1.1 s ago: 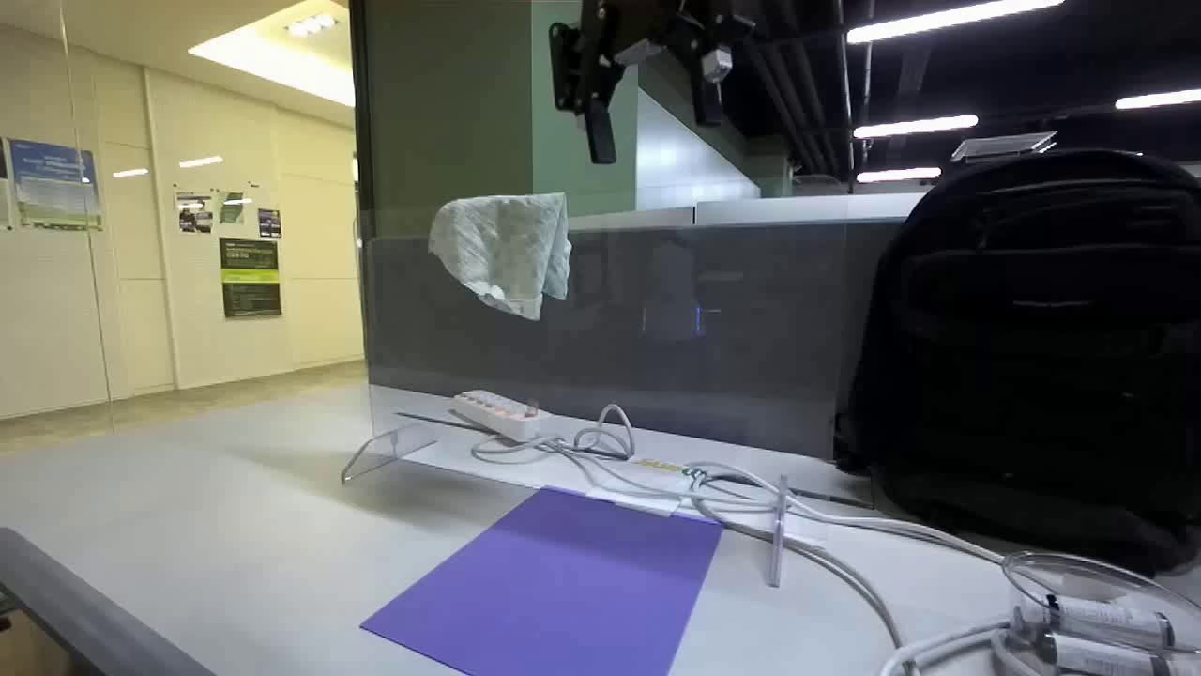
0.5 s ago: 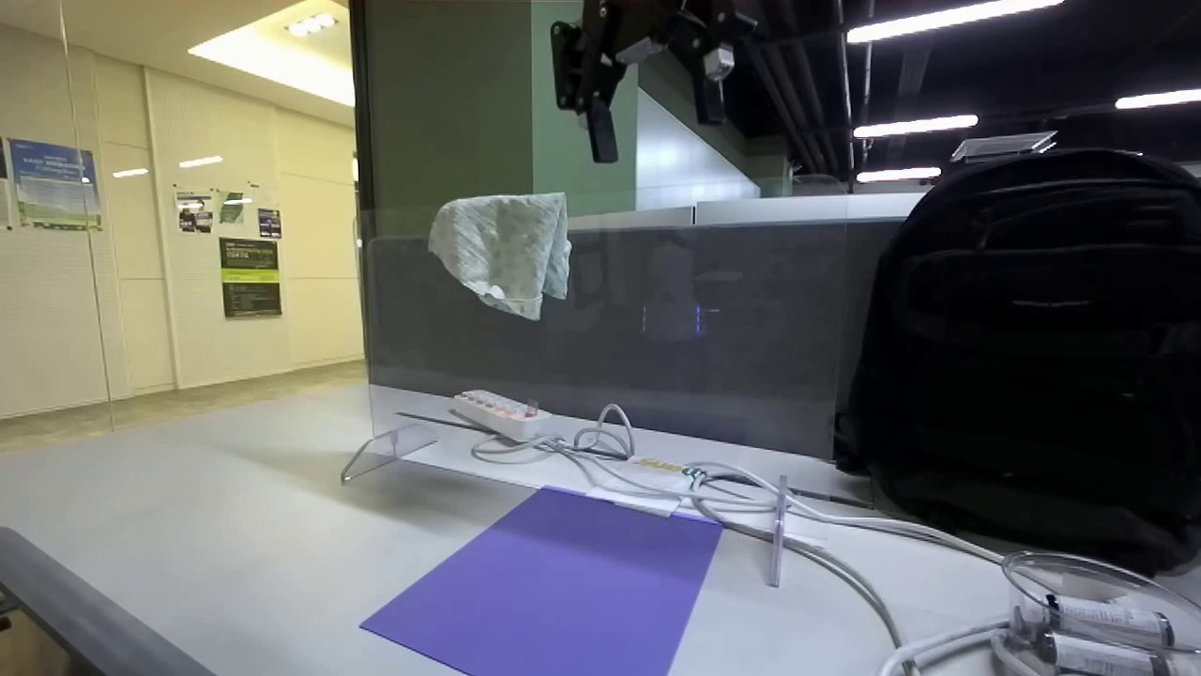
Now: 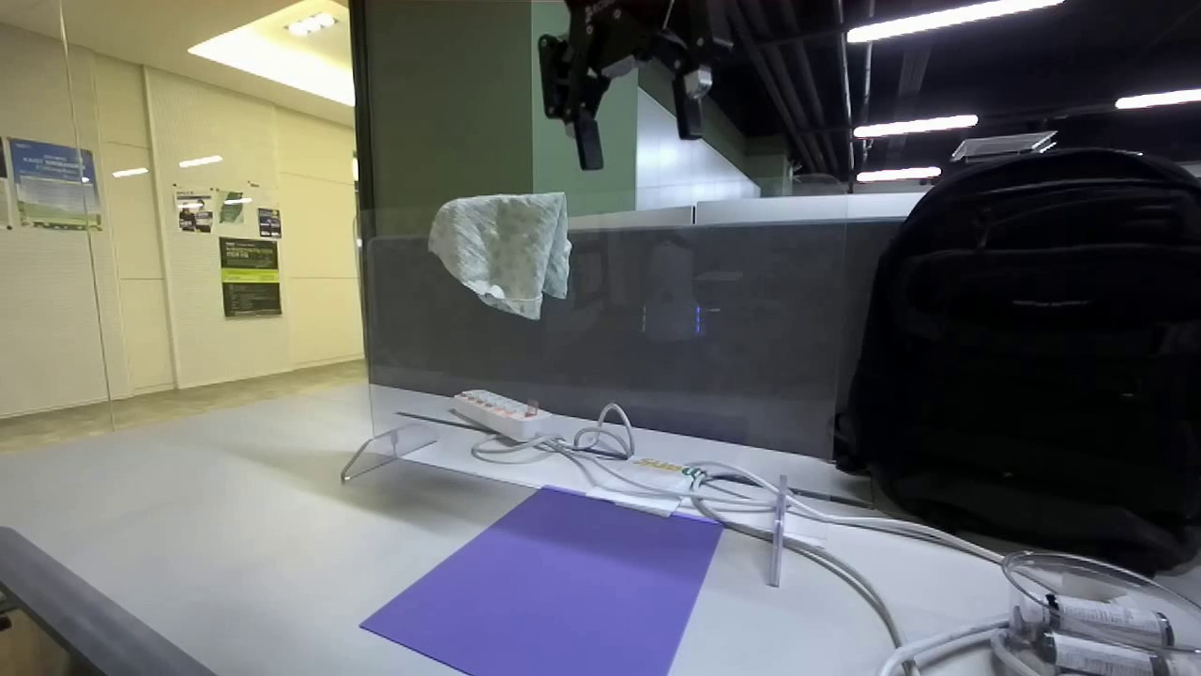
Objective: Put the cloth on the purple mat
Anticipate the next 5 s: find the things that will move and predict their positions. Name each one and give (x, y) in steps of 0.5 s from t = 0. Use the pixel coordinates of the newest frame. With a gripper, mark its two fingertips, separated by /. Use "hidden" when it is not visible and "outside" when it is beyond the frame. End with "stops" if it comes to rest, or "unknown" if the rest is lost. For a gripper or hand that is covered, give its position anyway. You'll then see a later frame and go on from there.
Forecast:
white patterned cloth: (503, 250) (503, 250) (503, 250) (503, 250) (503, 250) (503, 250) (509, 254) (510, 269) (509, 334) (514, 440) (511, 499)
gripper: (689, 137)/(597, 167) (579, 193)/(509, 202) (579, 200)/(510, 207) (559, 237)/(500, 230) (558, 272)/(505, 262) (536, 279)/(514, 275) (530, 293)/(529, 293) (519, 304)/(518, 304) (468, 274)/(467, 273) (479, 345)/(478, 345) (509, 414)/(503, 414)

